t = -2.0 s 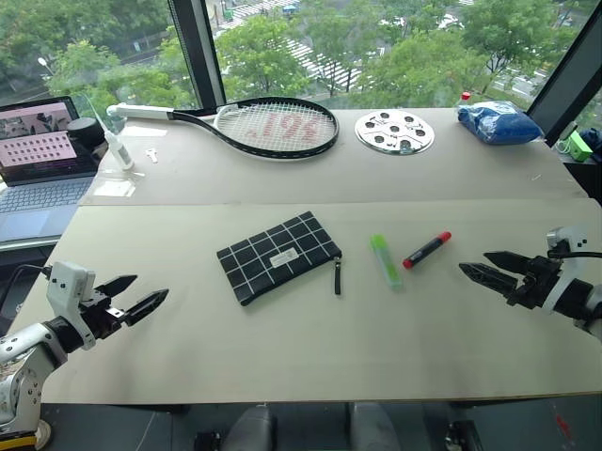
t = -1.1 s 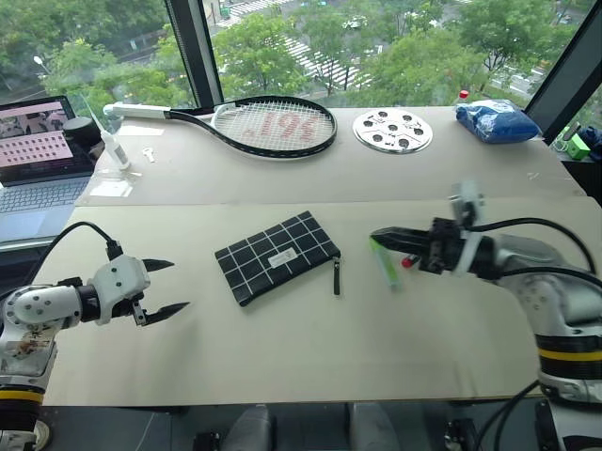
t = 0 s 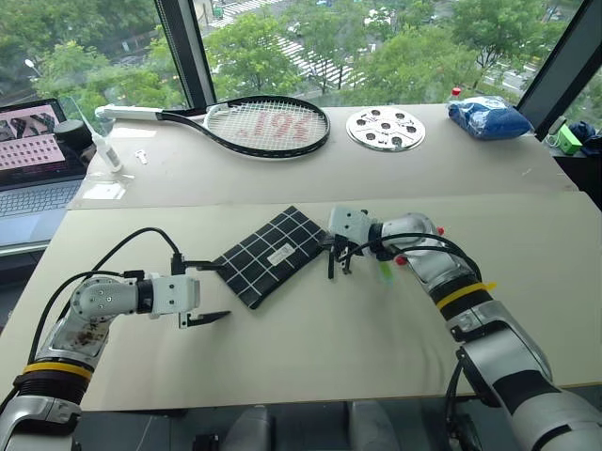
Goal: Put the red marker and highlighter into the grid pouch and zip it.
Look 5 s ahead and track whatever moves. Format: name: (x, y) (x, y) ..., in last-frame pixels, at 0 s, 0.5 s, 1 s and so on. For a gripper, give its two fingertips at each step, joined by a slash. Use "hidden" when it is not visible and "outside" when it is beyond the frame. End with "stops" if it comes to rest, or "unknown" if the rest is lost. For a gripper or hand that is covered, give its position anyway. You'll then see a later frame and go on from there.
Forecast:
black grid-patterned zipper pouch: (272, 256) (273, 256) (277, 255) (276, 255) (274, 254) (258, 244) (257, 228) (263, 233) (266, 237) (269, 238) (276, 244)
left gripper: (226, 267)/(230, 312) (246, 260)/(253, 303) (266, 255)/(272, 295) (279, 262)/(285, 289) (285, 269)/(289, 273) (263, 258)/(267, 263) (250, 233)/(254, 237) (251, 238)/(255, 243) (259, 243)/(263, 247) (260, 244)/(263, 248) (260, 250)/(263, 254)
right gripper: (321, 237)/(319, 245) (316, 236)/(315, 244) (318, 234)/(318, 242) (317, 235)/(317, 243) (315, 234)/(315, 242) (323, 221)/(313, 231) (361, 197)/(342, 213) (342, 215)/(320, 228) (326, 212)/(305, 226) (320, 217)/(306, 227) (306, 242)/(300, 246)

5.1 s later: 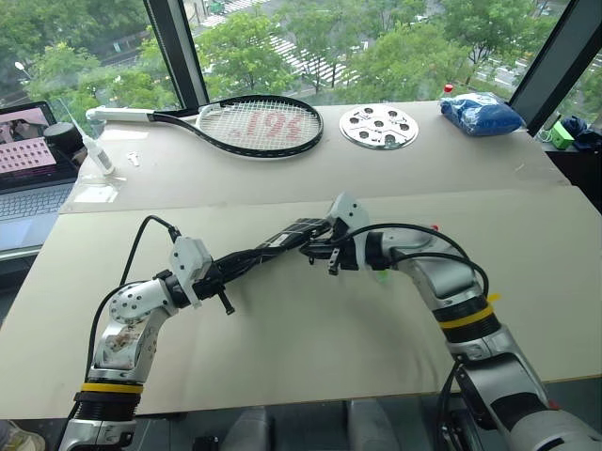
black grid-patterned zipper pouch: (277, 245) (276, 244) (278, 243) (283, 241) (289, 238) (302, 239) (313, 241) (320, 240) (317, 239) (317, 236) (316, 242)
red-capped black marker: (423, 248) (423, 248) (423, 248) (423, 248) (423, 248) (423, 248) (423, 248) (423, 248) hidden hidden (388, 184)
left gripper: (261, 251)/(263, 256) (262, 249)/(265, 254) (264, 249)/(267, 253) (265, 251)/(268, 255) (273, 246)/(275, 250) (289, 250)/(292, 254) (297, 250)/(300, 255) (299, 242)/(301, 247) (296, 242)/(298, 247) (296, 239)/(298, 244) (298, 246)/(299, 251)
right gripper: (303, 247)/(299, 250) (288, 251)/(282, 259) (310, 238)/(300, 252) (396, 216)/(386, 221) (432, 227)/(421, 225) (440, 241)/(426, 241) (433, 246)/(418, 246) (423, 239)/(408, 241) (420, 247)/(407, 252) (425, 224)/(420, 227) (401, 186)/(397, 193)

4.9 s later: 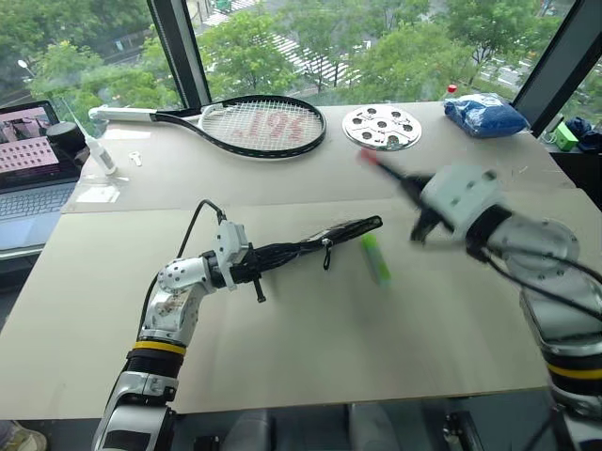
red-capped black marker: (391, 172) (375, 232) (392, 233) (352, 241) hidden hidden hidden hidden hidden hidden hidden
green highlighter: (383, 260) (383, 260) (383, 260) (383, 260) (383, 260) (383, 260) (383, 260) (383, 260) (390, 245) (397, 230) (396, 229)
right gripper: (404, 177)/(400, 182) (389, 225)/(388, 236) (405, 226)/(404, 237) (355, 234)/(355, 244) (342, 236)/(340, 248) (422, 206)/(405, 230) (409, 253)/(389, 267) (394, 257)/(376, 273) (402, 239)/(389, 257) (409, 221)/(402, 241) (409, 218)/(405, 237)

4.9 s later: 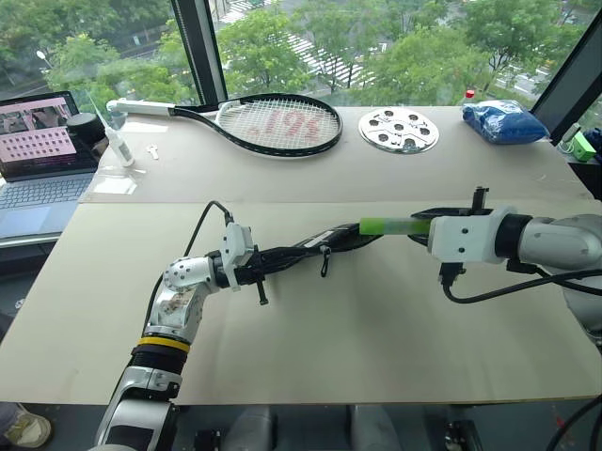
black grid-patterned zipper pouch: (323, 243) (322, 246) (319, 247) (322, 245) (322, 243) (321, 243) (324, 244) (325, 245) (334, 248) (341, 250) (359, 268)
green highlighter: (398, 226) (388, 240) (353, 247) (338, 245) (327, 252) hidden hidden hidden hidden hidden hidden
left gripper: (304, 249)/(306, 254) (304, 251)/(306, 255) (303, 252)/(305, 257) (304, 251)/(306, 255) (306, 250)/(308, 254) (304, 249)/(305, 254) (307, 248)/(309, 253) (309, 248)/(310, 253) (310, 251)/(311, 256) (315, 252)/(316, 256) (333, 268)/(333, 274)
right gripper: (411, 215)/(407, 235) (399, 228)/(398, 247) (355, 235)/(353, 257) (339, 229)/(334, 255) (345, 236)/(337, 272) (383, 274)/(375, 308) (330, 260)/(319, 281) (313, 258)/(309, 265) (403, 246)/(400, 253) (412, 259)/(398, 273) (472, 262)/(456, 280)

